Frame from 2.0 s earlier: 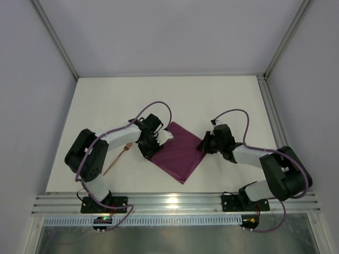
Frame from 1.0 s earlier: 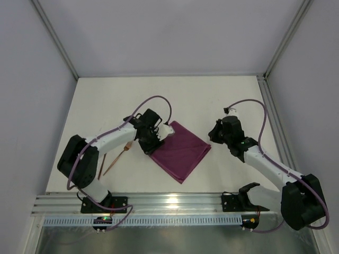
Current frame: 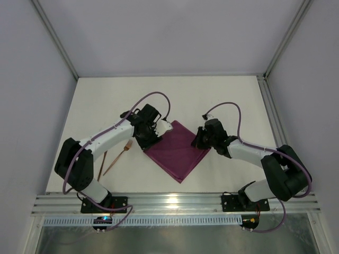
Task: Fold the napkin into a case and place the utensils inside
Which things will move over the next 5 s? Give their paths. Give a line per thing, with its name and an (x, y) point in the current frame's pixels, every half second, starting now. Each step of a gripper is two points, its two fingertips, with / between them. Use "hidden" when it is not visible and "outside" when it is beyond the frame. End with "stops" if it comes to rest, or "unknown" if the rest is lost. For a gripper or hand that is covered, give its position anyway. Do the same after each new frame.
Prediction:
purple cloth napkin: (177, 151) (177, 151) (177, 151) (177, 151) (177, 151) (177, 151) (177, 151) (176, 151) (174, 149) (171, 145) (168, 145)
robot's left gripper: (145, 143)/(148, 149) (161, 152)/(161, 153) (153, 154)/(154, 155) (149, 152)/(150, 154) (166, 153)/(167, 163) (175, 175)/(172, 186) (179, 176)/(177, 185) (173, 180)/(173, 180) (168, 179)/(168, 179) (156, 167)/(156, 167) (151, 165)/(151, 165)
robot's right gripper: (192, 144)/(192, 144) (194, 147)/(194, 147) (199, 147)/(199, 147) (203, 144)/(203, 144) (207, 143)/(213, 144) (210, 147)/(210, 147) (210, 147)/(210, 147) (210, 149)/(214, 150) (203, 152)/(212, 154) (199, 145)/(207, 145) (188, 149)/(195, 146)

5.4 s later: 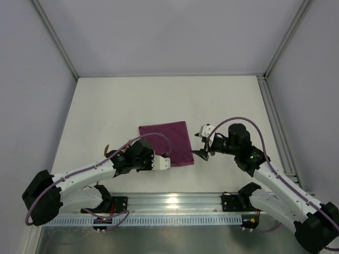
purple cloth napkin: (166, 146) (164, 146) (162, 147) (162, 147) (163, 146) (165, 146) (157, 141) (145, 135) (134, 128) (135, 122) (141, 117)
robot's left gripper: (149, 162)/(149, 162) (148, 164)/(148, 164) (147, 165)/(147, 165) (146, 166)/(146, 166) (145, 163)/(145, 163) (144, 144)/(144, 144) (134, 120)/(134, 120) (127, 105)/(127, 105) (118, 94)/(118, 94) (132, 92)/(132, 92) (160, 93)/(160, 93)
robot's right gripper: (191, 150)/(195, 135) (196, 171)/(191, 159) (191, 165)/(187, 155) (190, 163)/(187, 159) (190, 163)/(190, 163) (188, 161)/(188, 161) (177, 147)/(177, 147) (161, 136)/(161, 136) (144, 133)/(145, 133) (143, 132)/(143, 132) (165, 132)/(165, 132)

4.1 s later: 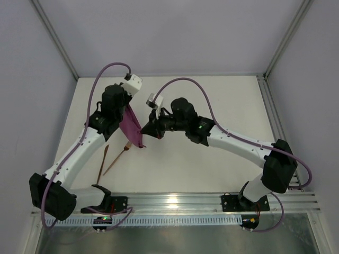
purple cloth napkin: (131, 126) (137, 121) (142, 115) (145, 112) (138, 118) (130, 123) (128, 123) (128, 120) (141, 119) (170, 126) (177, 133)
robot's left gripper: (118, 93)/(118, 93) (138, 92)/(138, 92) (161, 91)/(161, 91) (127, 72)/(127, 72) (113, 81)/(113, 81) (128, 88)/(128, 88) (127, 83)/(127, 83) (125, 81)/(125, 81) (149, 86)/(149, 86) (188, 98)/(188, 98) (199, 115)/(199, 115)
robot's right gripper: (141, 132)/(141, 132) (150, 134)/(150, 134) (164, 128)/(164, 128) (135, 116)/(135, 116) (111, 126)/(111, 125) (120, 129)/(120, 129) (129, 126)/(129, 126) (120, 125)/(120, 125) (150, 129)/(150, 129) (184, 136)/(184, 136) (196, 150)/(196, 150)

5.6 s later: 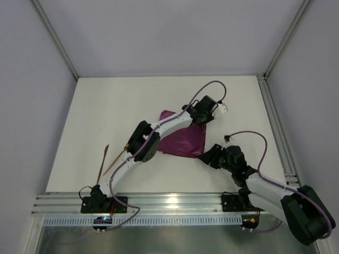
purple cloth napkin: (181, 135) (181, 135) (181, 135) (181, 135) (181, 135) (178, 139) (171, 144) (165, 146) stops
robot's left gripper: (203, 121)/(204, 122) (205, 110)/(209, 116) (179, 104)/(186, 113) (198, 150)/(200, 162) (194, 156)/(195, 165) (166, 161)/(168, 168) (166, 161)/(165, 177) (165, 164)/(163, 183) (166, 165)/(165, 183) (165, 170)/(165, 176) (162, 171)/(162, 171)
robot's right gripper: (198, 156)/(202, 158) (208, 141)/(217, 144) (212, 113)/(220, 115) (204, 116)/(211, 118) (202, 119)/(207, 119) (206, 128)/(207, 129) (198, 150)/(198, 150) (201, 149)/(206, 151) (195, 151)/(203, 152) (193, 150)/(200, 150) (191, 150)/(197, 150)

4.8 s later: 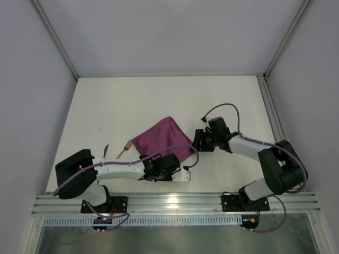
purple cloth napkin: (164, 144) (163, 143) (163, 143) (163, 143) (163, 142) (163, 139) (165, 141) (163, 143) (159, 141) (157, 139) (157, 138)
robot's left gripper: (163, 172)/(163, 172) (161, 168)/(161, 168) (158, 168)/(158, 175) (155, 165)/(152, 179) (157, 165)/(155, 172) (153, 162)/(153, 162) (149, 139)/(149, 139) (150, 147)/(150, 147) (150, 144)/(150, 144) (148, 144)/(148, 144) (148, 137)/(148, 137)
robot's right gripper: (191, 150)/(198, 150) (194, 152)/(194, 152) (193, 152)/(193, 152) (193, 152)/(193, 152) (193, 152)/(193, 152) (192, 151)/(192, 151) (189, 131)/(189, 131) (190, 153)/(190, 153) (188, 152)/(188, 152) (183, 149)/(189, 150) (181, 162)/(185, 157)

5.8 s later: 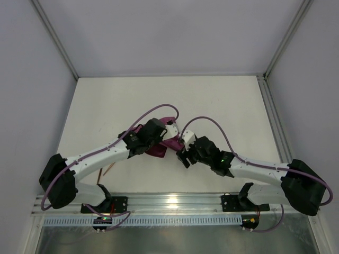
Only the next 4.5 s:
purple cloth napkin: (157, 138) (156, 138) (154, 138) (151, 139) (148, 140) (136, 140) (144, 137) (168, 135) (179, 141) (182, 142)
robot's left gripper: (149, 134)/(149, 134) (147, 134)/(147, 134) (144, 129)/(144, 129) (136, 121)/(136, 121) (131, 120)/(131, 120) (115, 112)/(115, 112) (135, 106)/(135, 106) (175, 109)/(175, 109) (189, 105)/(191, 112) (177, 105)/(183, 115)
robot's right gripper: (178, 158)/(187, 147) (181, 155)/(186, 150) (182, 145)/(183, 145) (180, 140)/(180, 140) (177, 144)/(177, 144) (150, 148)/(150, 148) (163, 143)/(163, 143) (192, 145)/(192, 145) (200, 160)/(202, 161) (207, 141)/(215, 142)

